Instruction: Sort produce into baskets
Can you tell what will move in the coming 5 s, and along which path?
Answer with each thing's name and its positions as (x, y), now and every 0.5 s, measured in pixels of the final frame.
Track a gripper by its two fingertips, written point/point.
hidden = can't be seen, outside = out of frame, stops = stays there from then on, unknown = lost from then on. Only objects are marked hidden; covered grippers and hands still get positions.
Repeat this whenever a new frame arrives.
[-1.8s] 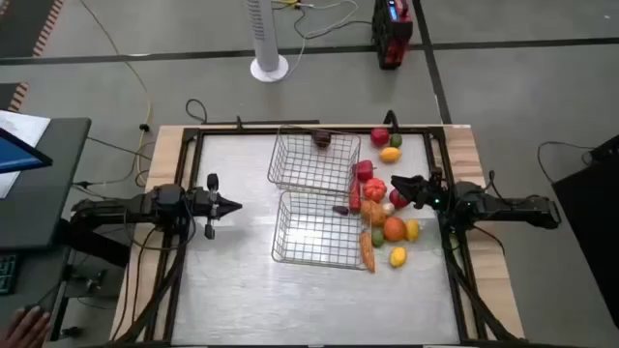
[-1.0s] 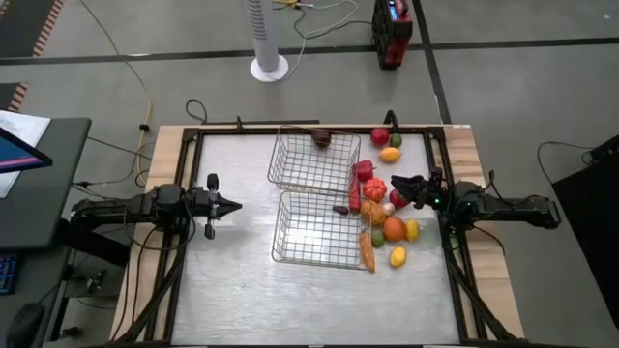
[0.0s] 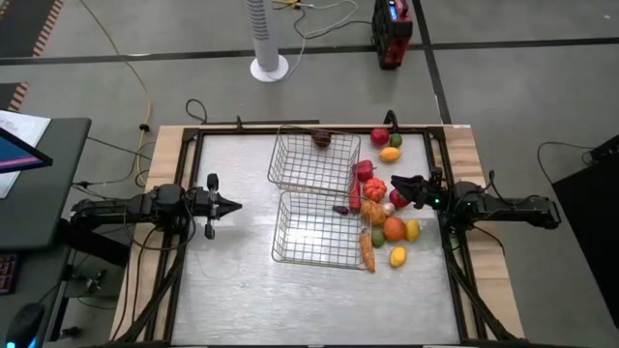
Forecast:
dark red tomato: (399, 197) (399, 197) (399, 197) (399, 197) (399, 197) (399, 197) (399, 197) (399, 197) (399, 197) (400, 198) (383, 187)
robot's left gripper: (242, 208)/(242, 208) (242, 207)/(242, 207) (238, 201)/(238, 201) (226, 183)/(226, 183) (225, 170)/(225, 170) (217, 157)/(217, 157) (218, 155)/(218, 155) (246, 149)/(248, 151) (260, 139)/(267, 145) stops
robot's right gripper: (391, 180)/(392, 176) (391, 180)/(392, 176) (391, 180)/(392, 176) (393, 176)/(392, 175) (396, 169)/(394, 171) (401, 165)/(395, 168) (402, 164)/(409, 163) (404, 189)/(418, 180) (398, 195)/(417, 181) (396, 206)/(414, 195) (395, 202)/(411, 192)

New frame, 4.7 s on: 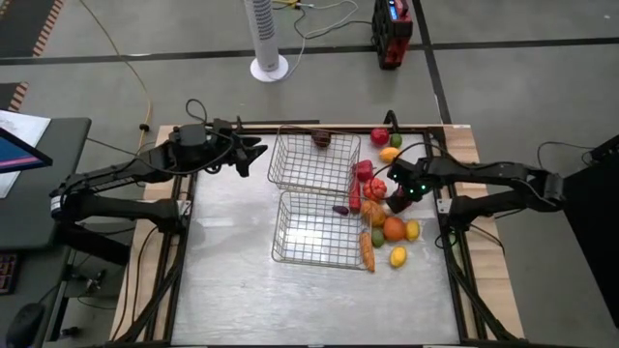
dark red tomato: (400, 198) (371, 180) (342, 162) (334, 171) (332, 165) (330, 162) (328, 168) stops
robot's right gripper: (396, 206)/(412, 196) (387, 186)/(403, 176) (333, 162)/(346, 153) (350, 166)/(365, 151) (373, 171)/(383, 157) (373, 169)/(382, 161) (373, 162)/(381, 162) (373, 164)/(380, 165) (372, 164)/(378, 165) (377, 169)/(380, 164) (378, 169)/(379, 162)

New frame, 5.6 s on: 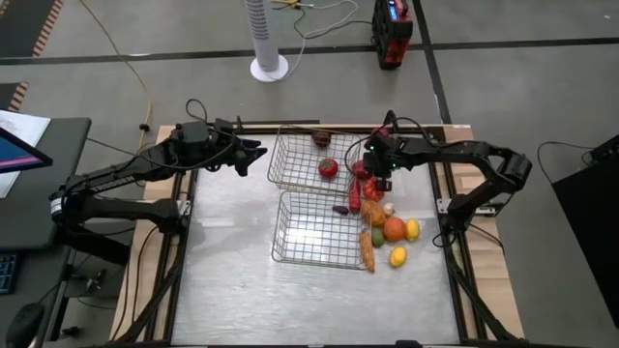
red bell pepper: (362, 170) (367, 167) (364, 171) (352, 184) (343, 198) (341, 216) (339, 226) stops
small orange-red pumpkin: (374, 189) (376, 190) (377, 190) (377, 190) (377, 190) (377, 190) (377, 190) (378, 190) (379, 186) (374, 188) (358, 210)
robot's right gripper: (375, 171)/(376, 164) (375, 172)/(376, 170) (383, 158)/(383, 155) (365, 160)/(366, 158) (361, 209)/(361, 203) (376, 201)/(379, 186) (378, 195)/(384, 182) (372, 191)/(381, 174) (373, 197)/(381, 180) (368, 182)/(378, 165) (352, 214)/(356, 193)

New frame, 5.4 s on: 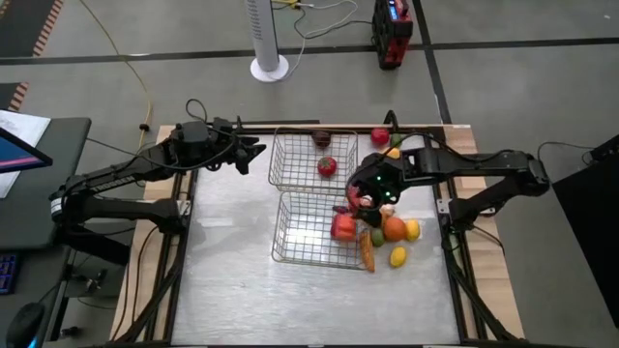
small orange-red pumpkin: (345, 227) (339, 247) stops
white garlic bulb: (388, 209) (388, 209) (388, 210) hidden hidden hidden (292, 242) (295, 231) stops
round orange: (394, 229) (394, 229) (399, 235) (397, 237) (397, 237) (397, 237) (397, 237) (397, 237) (396, 237) (393, 236) (384, 198)
brown potato: (372, 214) (372, 214) (372, 213) (369, 196) (368, 192) stops
robot's right gripper: (352, 217)/(358, 196) (392, 224)/(397, 202) (386, 217)/(397, 202) (379, 213)/(388, 199) (385, 206)/(390, 199) (357, 185)/(361, 176) (346, 217)/(349, 201) (376, 194)/(385, 180) (399, 241)/(401, 220) (401, 248)/(399, 226) (401, 220)/(404, 201)

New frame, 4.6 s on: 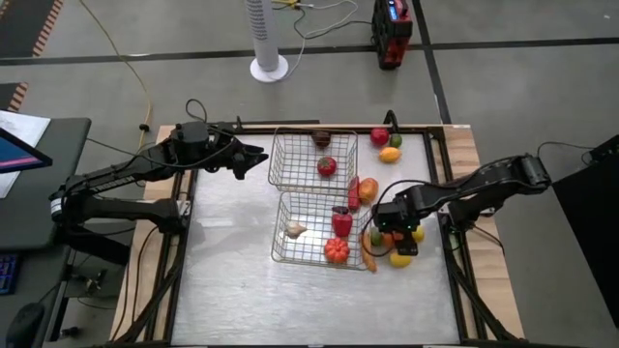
round orange: (393, 236) (380, 184) (361, 172) (339, 179) (333, 180) stops
brown potato: (368, 190) (368, 190) (368, 190) (368, 190) (368, 190) (368, 190) (368, 190) (370, 190) (364, 194) (357, 199) (352, 210)
robot's right gripper: (400, 247)/(399, 227) (395, 197)/(403, 178) (341, 152)/(355, 135) (365, 170)/(379, 154) (369, 190)/(383, 180) (365, 183)/(382, 182) (361, 186)/(377, 187) (364, 187)/(377, 186) (370, 172)/(386, 168) (359, 192)/(368, 181) (349, 210)/(356, 193)

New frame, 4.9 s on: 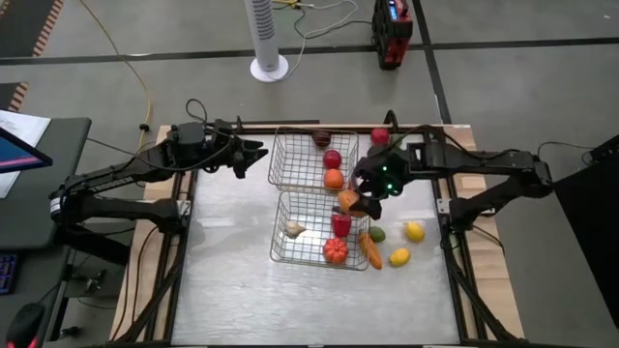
brown potato: (352, 203) (352, 228) (350, 241) stops
green avocado: (376, 234) (376, 234) (376, 234) (376, 234) (376, 233) (380, 208) (349, 195) (318, 183) (286, 170) stops
robot's right gripper: (350, 208)/(355, 193) (374, 220)/(384, 202) (373, 237)/(381, 220) (374, 237)/(383, 222) (377, 235)/(383, 225) (381, 216)/(388, 204) (342, 191)/(346, 177) (328, 179)/(335, 165) (359, 172)/(370, 158) (392, 203)/(404, 192) (411, 231)/(423, 220)

